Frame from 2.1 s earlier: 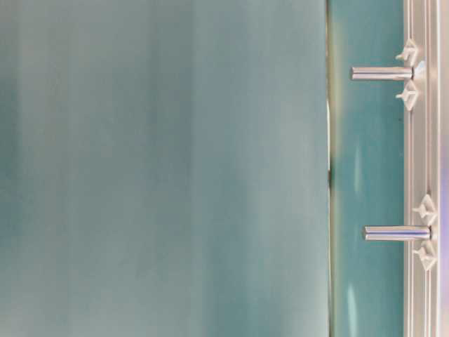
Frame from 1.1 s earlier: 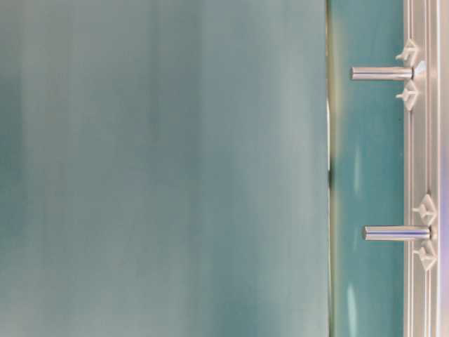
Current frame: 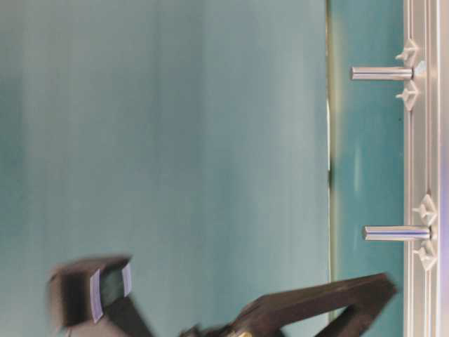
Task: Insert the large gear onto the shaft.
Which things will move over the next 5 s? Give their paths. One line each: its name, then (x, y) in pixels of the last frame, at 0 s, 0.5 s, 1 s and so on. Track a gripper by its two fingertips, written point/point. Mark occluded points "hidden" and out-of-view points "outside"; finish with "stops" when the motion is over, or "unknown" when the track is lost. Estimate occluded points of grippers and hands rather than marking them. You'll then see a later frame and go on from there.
robot's left gripper: (368, 278)/(370, 279) (440, 254)/(444, 256) outside outside outside outside outside outside outside outside outside

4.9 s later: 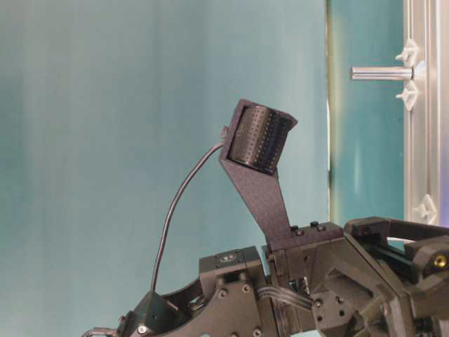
large blue gear: hidden hidden (448, 242) (381, 192) (293, 154) (278, 120) (313, 93) (346, 80) (356, 69) stops
robot's left gripper: outside outside outside (322, 172)/(352, 183) (246, 142)/(259, 149) (230, 112)/(241, 109) (259, 83)/(277, 75) (303, 75)/(328, 65) (310, 63)/(336, 52) (309, 66)/(334, 55) (308, 66)/(333, 55)

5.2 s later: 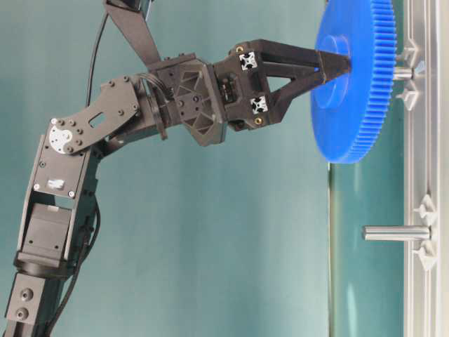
large blue gear: (354, 69) (373, 70) (401, 72) stops
robot's left gripper: (308, 66)/(333, 55) (306, 66)/(335, 53) (303, 62)/(331, 50) (304, 62)/(332, 49) (248, 62)/(265, 46) (188, 94)/(192, 79) (166, 124)/(163, 110) (158, 111)/(152, 95) (179, 98)/(177, 80) (180, 95)/(179, 76) (183, 98)/(182, 80)

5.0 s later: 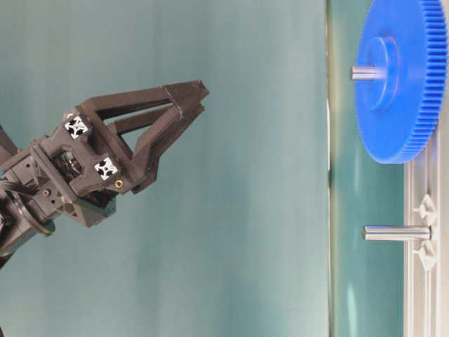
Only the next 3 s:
robot's left gripper: (183, 98)/(182, 80) (190, 97)/(190, 78) (190, 97)/(191, 78) (189, 93)/(189, 74) (192, 93)/(193, 73) (194, 92)/(195, 73) (200, 92)/(202, 72)

